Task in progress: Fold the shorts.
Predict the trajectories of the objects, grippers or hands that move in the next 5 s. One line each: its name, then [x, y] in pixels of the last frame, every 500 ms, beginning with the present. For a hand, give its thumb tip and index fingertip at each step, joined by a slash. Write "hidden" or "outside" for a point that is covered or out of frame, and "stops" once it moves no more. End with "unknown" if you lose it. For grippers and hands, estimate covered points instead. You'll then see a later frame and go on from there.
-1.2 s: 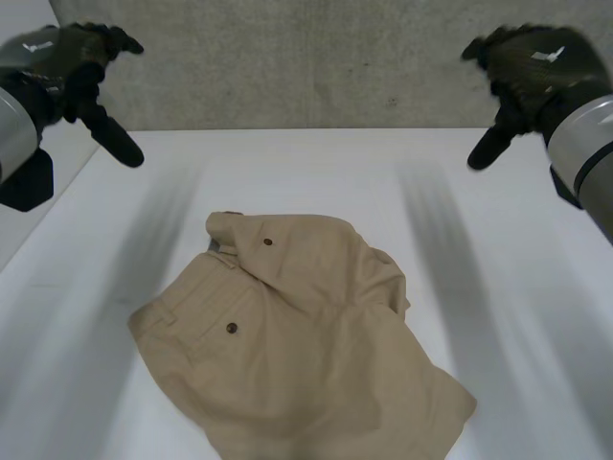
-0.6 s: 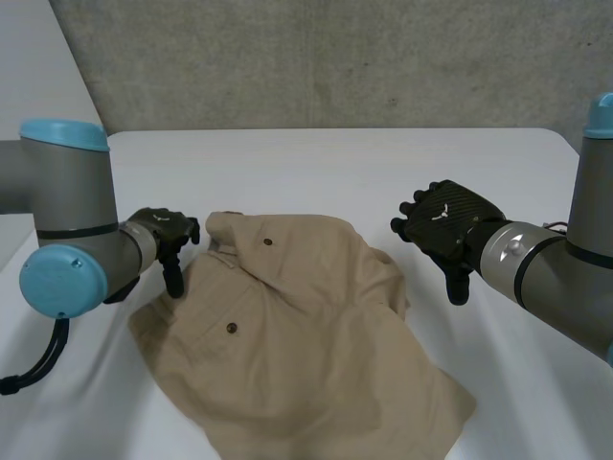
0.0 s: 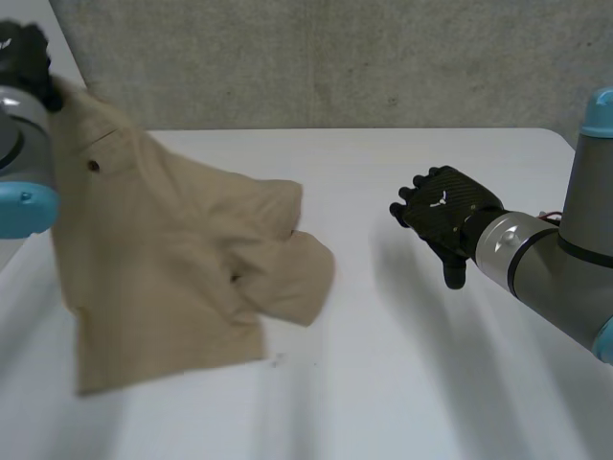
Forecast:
khaki shorts: [169, 247] [196, 265] [223, 282] [251, 300] [257, 282] [262, 274] [281, 131] [289, 126] [293, 164] [297, 202] [316, 217]
left robot hand: [57, 103]/[52, 80] [84, 196]/[85, 150] [110, 289]/[118, 219] [136, 382]/[151, 288] [138, 406]/[157, 318] [143, 341]/[153, 305] outside outside outside [207, 272]/[217, 248] [228, 236]/[239, 215]
right robot hand: [455, 284]/[395, 210] [419, 296]/[370, 236] [383, 308]/[346, 262] [347, 320]/[322, 288] [351, 277]/[339, 256] [355, 269]/[346, 249] outside outside outside [394, 252]/[378, 233] [418, 241]/[404, 222]

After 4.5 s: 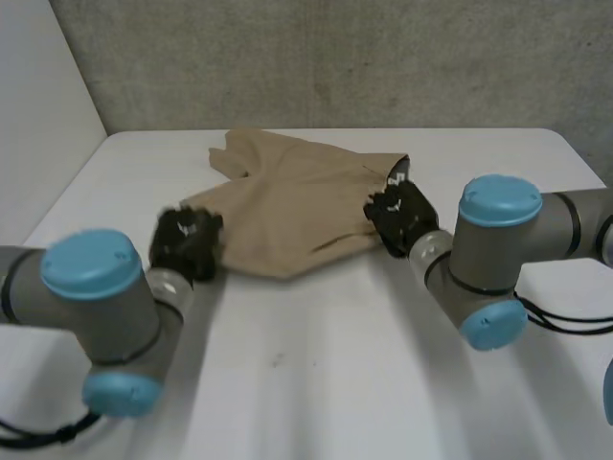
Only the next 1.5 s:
khaki shorts: [297, 202] [316, 217] [336, 232] [348, 241]
left robot hand: [207, 272]/[217, 248] [228, 236]/[239, 215] [249, 201]/[261, 183] [262, 179]/[274, 163]
right robot hand: [394, 252]/[378, 233] [418, 241]/[404, 222] [443, 230]/[429, 211] [458, 223]/[444, 204]

